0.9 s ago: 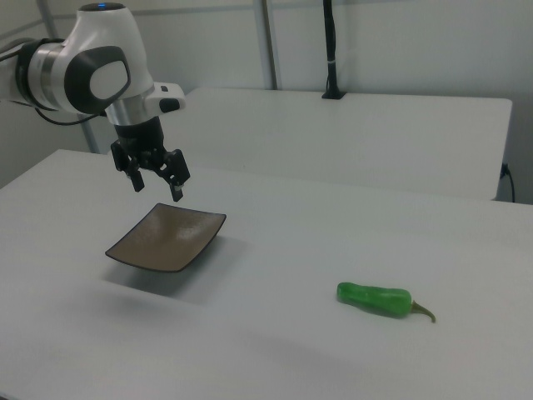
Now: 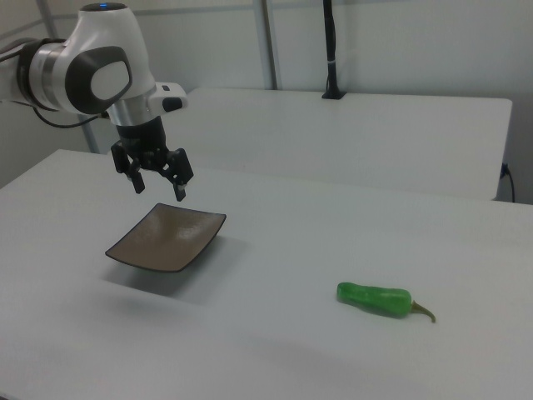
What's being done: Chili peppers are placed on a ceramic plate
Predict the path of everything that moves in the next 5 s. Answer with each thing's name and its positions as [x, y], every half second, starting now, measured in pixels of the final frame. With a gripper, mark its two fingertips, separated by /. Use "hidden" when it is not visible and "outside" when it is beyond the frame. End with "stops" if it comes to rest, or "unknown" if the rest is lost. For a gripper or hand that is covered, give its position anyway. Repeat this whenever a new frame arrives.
green chili pepper: [381, 300] [381, 300] [381, 300] [381, 300] [381, 300] [381, 300] [382, 300] [385, 300] [387, 300] [384, 285] [355, 263]
gripper: [180, 199]/[143, 192] [199, 198]/[155, 200] [236, 197]/[192, 213] [287, 215]/[250, 240] [324, 229]/[295, 260] [353, 250]/[325, 282] [375, 266]/[349, 299] [386, 276]/[364, 310] [383, 292]/[376, 304] [385, 285]/[377, 297] [356, 254]/[344, 262]

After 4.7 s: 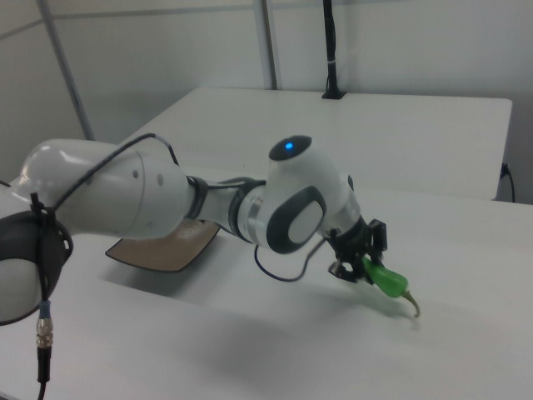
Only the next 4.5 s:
green chili pepper: [382, 277] [332, 250] [282, 230] [231, 216] [190, 207] [187, 224] [185, 237] stops
gripper: [381, 271]/[372, 282] [338, 242]/[324, 249] [287, 221]/[272, 223] [237, 205]/[224, 203] [200, 202]/[189, 197] [191, 208]/[168, 197] [194, 206]/[164, 192] [191, 202]/[159, 193] [187, 201]/[151, 197] [178, 200]/[141, 195]

